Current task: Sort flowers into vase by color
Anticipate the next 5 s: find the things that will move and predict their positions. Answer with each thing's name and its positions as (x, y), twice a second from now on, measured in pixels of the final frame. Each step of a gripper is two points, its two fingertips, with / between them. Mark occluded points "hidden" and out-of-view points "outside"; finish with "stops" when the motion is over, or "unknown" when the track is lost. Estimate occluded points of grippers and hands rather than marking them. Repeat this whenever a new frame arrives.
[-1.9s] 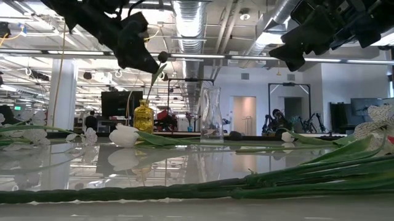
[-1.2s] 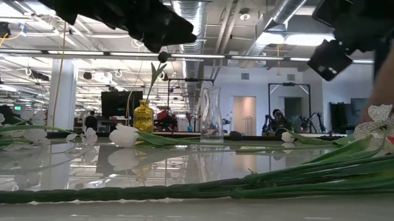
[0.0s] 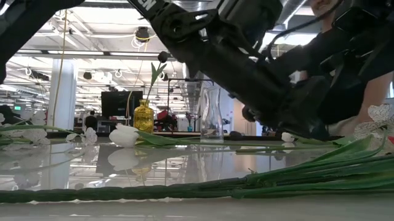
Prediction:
red tulip: (326, 145) (326, 145) (326, 145) (325, 136) (306, 106) (259, 57) (236, 8) (238, 12) (239, 14) (240, 17) (243, 34)
robot's left gripper: (314, 135)/(329, 138) (306, 133)/(321, 134) (294, 151)/(308, 153) (296, 154)/(296, 155) (274, 93)/(274, 93) (232, 57)/(232, 57) (228, 15)/(228, 15) (231, 19)/(231, 19) (231, 20)/(231, 20) (231, 24)/(231, 24) (228, 50)/(230, 42)
robot's right gripper: (359, 82)/(333, 92) (358, 81)/(332, 91) (352, 79)/(329, 90) (351, 78)/(330, 91) (367, 48)/(337, 70) (377, 29)/(339, 52) (271, 23)/(258, 36) (256, 4)/(246, 20) outside/(245, 9) outside/(245, 9) (247, 26)/(246, 27)

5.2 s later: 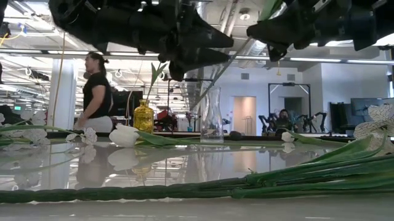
red tulip: (245, 44) (243, 48) (241, 47) (241, 47) (238, 44) (223, 31) (187, 28) (168, 47) (161, 53) (161, 56) (160, 58)
robot's left gripper: (231, 57)/(235, 44) (240, 56)/(246, 43) (239, 61)/(244, 48) (238, 64)/(242, 53) (240, 59)/(240, 59) (229, 31)/(229, 31) (185, 36)/(185, 36) (166, 59)/(166, 59) (158, 64)/(158, 64) (156, 66)/(156, 66) (160, 70)/(160, 70)
robot's right gripper: (248, 34)/(247, 34) (244, 35)/(244, 36) (243, 35)/(243, 36) (241, 38)/(241, 39) (244, 35)/(242, 39) (260, 62)/(251, 72) (274, 71)/(261, 78) (279, 78)/(265, 84) (278, 78)/(265, 84) (273, 68)/(260, 75) (274, 69)/(260, 76)

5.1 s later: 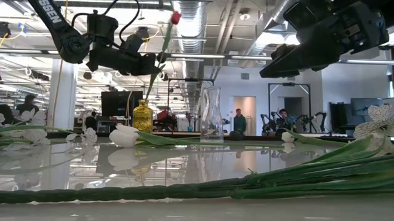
red tulip: (160, 59) (161, 64) (160, 70) (157, 77) stops
robot's left gripper: (160, 71)/(160, 71) (159, 77)/(159, 77) (159, 76)/(161, 76) (155, 63)/(158, 63) (151, 64)/(154, 64) (166, 50)/(167, 48) (177, 43)/(177, 39) (214, 53)/(215, 49) (241, 66)/(243, 65) (238, 76)/(240, 75) (237, 80)/(239, 79)
robot's right gripper: (274, 70)/(261, 76) (276, 74)/(263, 80) (276, 74)/(263, 80) (276, 73)/(262, 79) (275, 71)/(262, 78) (271, 64)/(259, 73) (282, 49)/(266, 62) outside/(358, 83) outside outside outside

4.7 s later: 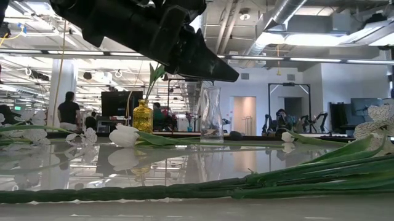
red tulip: hidden hidden hidden hidden hidden hidden (357, 12) (262, 9) (238, 17) (227, 14) (175, 12)
white speckled orchid with long green stem: (277, 172) (277, 172) (276, 172) (276, 172) (271, 171) (263, 168) (256, 166) (252, 165) stops
robot's left gripper: (237, 78)/(239, 78) (236, 82)/(238, 81) (237, 80)/(239, 79) (236, 82)/(238, 81) (234, 83)/(236, 82) (226, 77)/(227, 77) (216, 28)/(216, 23) outside (234, 1)/outside outside (178, 6)/(178, 6)
robot's right gripper: outside outside outside outside outside outside outside (253, 7)/(253, 8) (229, 22)/(229, 22) (229, 17)/(226, 21) (235, 15)/(229, 24)

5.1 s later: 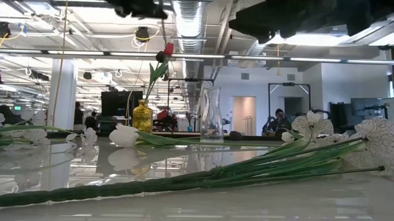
red tulip: (162, 12) (147, 32) (141, 44) (142, 56) (142, 69) (142, 75) stops
robot's left gripper: (168, 16)/(168, 16) (146, 49)/(146, 49) (143, 53)/(143, 53) (144, 65)/(144, 65) (143, 78)/(143, 78) (137, 82)/(143, 82) (132, 83)/(138, 81) (124, 86)/(129, 80) (131, 82)/(134, 77) (139, 85)/(140, 80) (186, 93)/(190, 98)
robot's right gripper: (235, 20)/(229, 28) (233, 41)/(228, 47) (231, 45)/(227, 50) (232, 44)/(228, 50) (232, 43)/(228, 49) (232, 43)/(228, 50) (240, 22)/(236, 32) (254, 21)/(248, 31) (256, 32)/(251, 40) (257, 33)/(251, 42) (251, 41)/(248, 50)

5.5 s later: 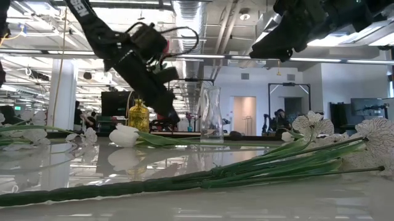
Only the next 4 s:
robot's left gripper: (175, 117)/(180, 120) (183, 123)/(187, 128) (179, 132)/(183, 136) (181, 130)/(185, 132) (177, 139)/(181, 141) (174, 143)/(176, 144) (181, 137)/(181, 137) (201, 93)/(201, 93) (209, 23)/(209, 23)
robot's right gripper: (252, 50)/(250, 57) (253, 61)/(252, 67) (254, 62)/(252, 67) (252, 56)/(250, 61) (253, 54)/(250, 59) (254, 54)/(251, 59) (259, 48)/(254, 54) (261, 47)/(257, 55) (263, 44)/(258, 53)

